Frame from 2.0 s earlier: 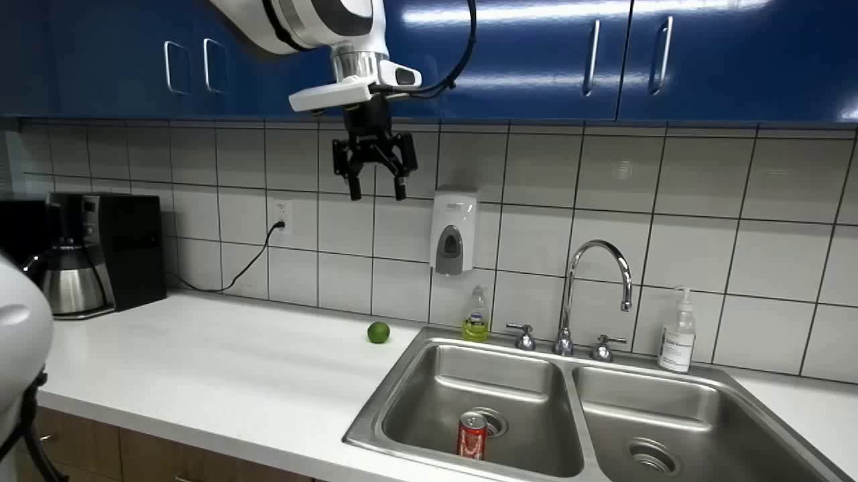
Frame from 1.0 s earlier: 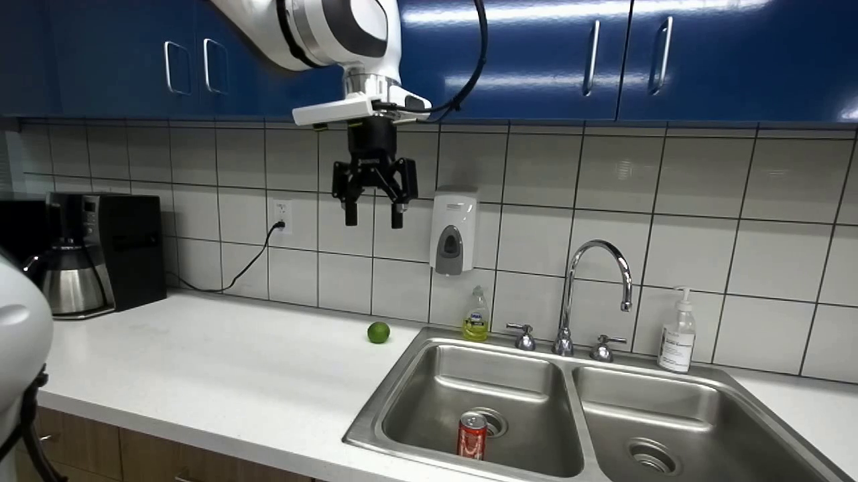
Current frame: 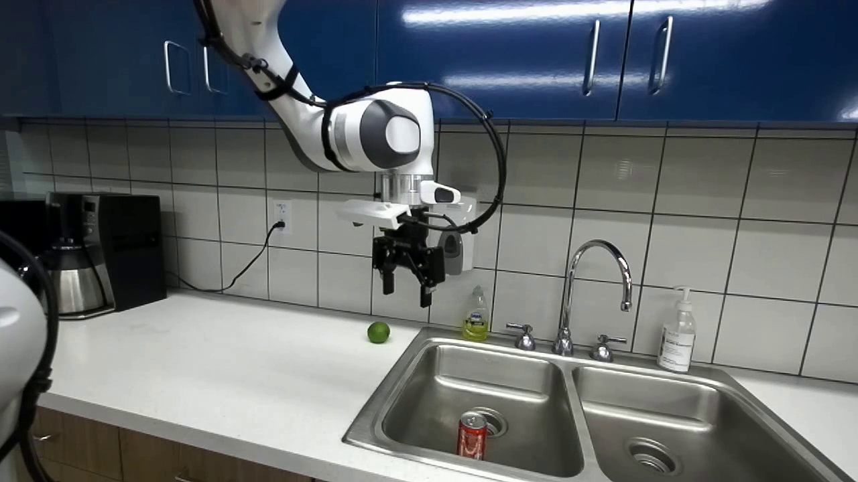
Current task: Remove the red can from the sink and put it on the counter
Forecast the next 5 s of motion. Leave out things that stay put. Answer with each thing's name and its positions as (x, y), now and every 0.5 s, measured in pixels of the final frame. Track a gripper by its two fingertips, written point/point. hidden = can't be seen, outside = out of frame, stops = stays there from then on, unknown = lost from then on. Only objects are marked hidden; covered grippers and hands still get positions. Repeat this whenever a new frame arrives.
gripper: (426, 304)/(389, 294) (447, 336)/(412, 324) (450, 363)/(417, 347) (457, 379)/(428, 361) (482, 394)/(452, 375) (493, 410)/(463, 390) (487, 423)/(457, 403) (484, 433)/(454, 413) (484, 437)/(453, 417) stops

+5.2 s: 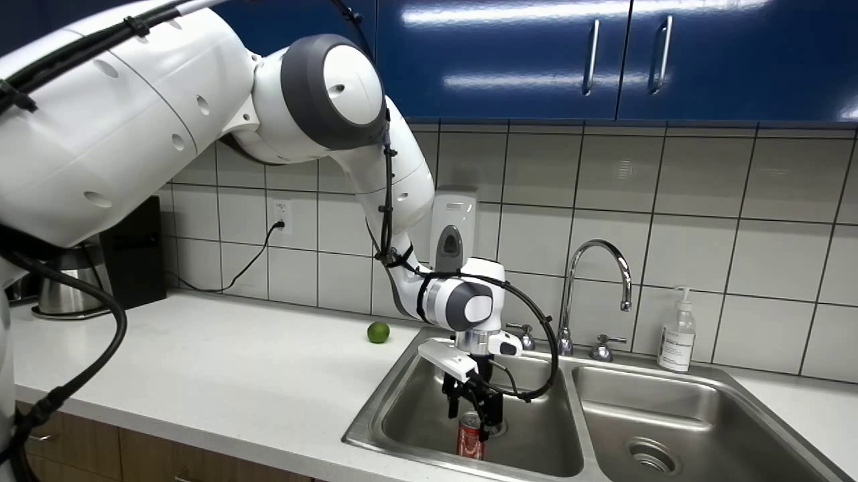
red soda can: (472, 439) (472, 439) (472, 439) (472, 439) (473, 439) (475, 434) (477, 421) (468, 407) (452, 396) (432, 377) (411, 358)
gripper: (484, 440)/(453, 420) (486, 441)/(455, 421) (488, 449)/(457, 428) (482, 451)/(459, 435) (482, 448)/(461, 434) (483, 443)/(462, 430) (486, 423)/(465, 411) (481, 409)/(457, 400) (463, 396)/(437, 391) (444, 375)/(417, 374) (424, 353)/(397, 356)

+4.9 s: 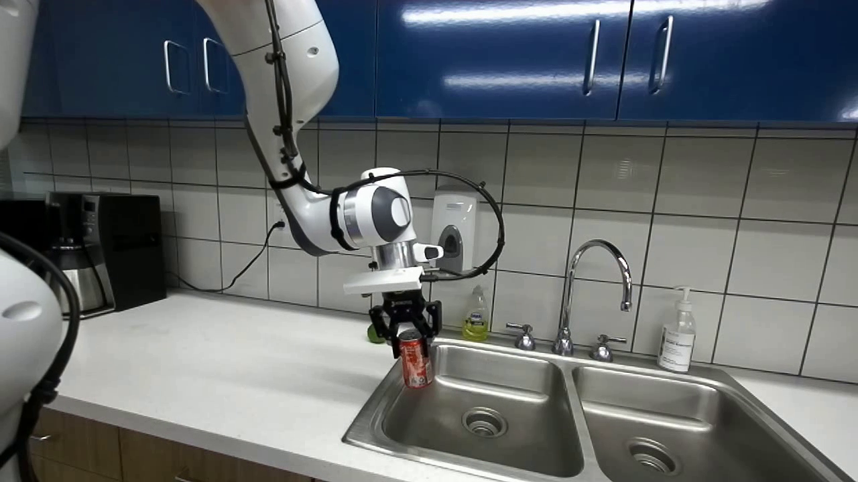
red soda can: (414, 359) (388, 351) (361, 353) (337, 359) (324, 364) stops
gripper: (428, 356)/(400, 358) (403, 345)/(375, 349) (377, 346)/(349, 352) (349, 352)/(321, 359) (339, 358)/(311, 365) (341, 357)/(312, 365) (349, 351)/(307, 362) (351, 343)/(310, 354) (347, 334)/(306, 346) (345, 321)/(303, 334) (355, 314)/(313, 324)

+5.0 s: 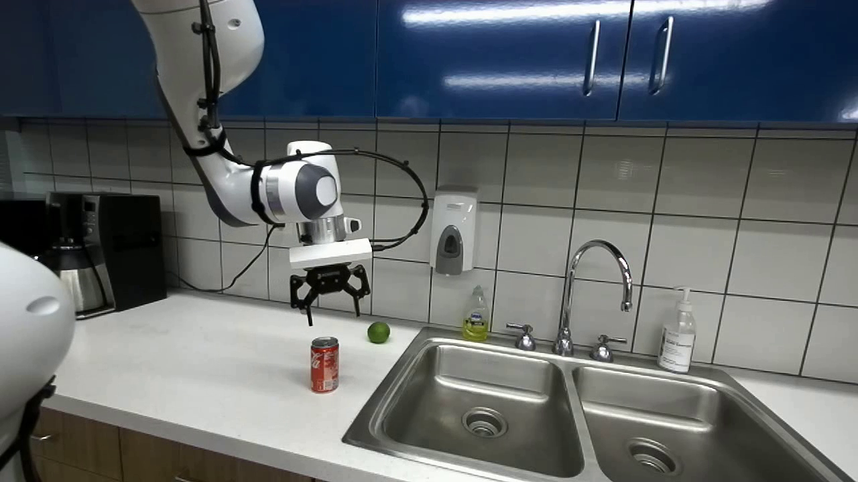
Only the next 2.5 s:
gripper: (355, 314)/(313, 324) (378, 316)/(335, 323) (403, 326)/(361, 327) (417, 340)/(375, 338) (423, 362)/(381, 356) (423, 378)/(380, 370)

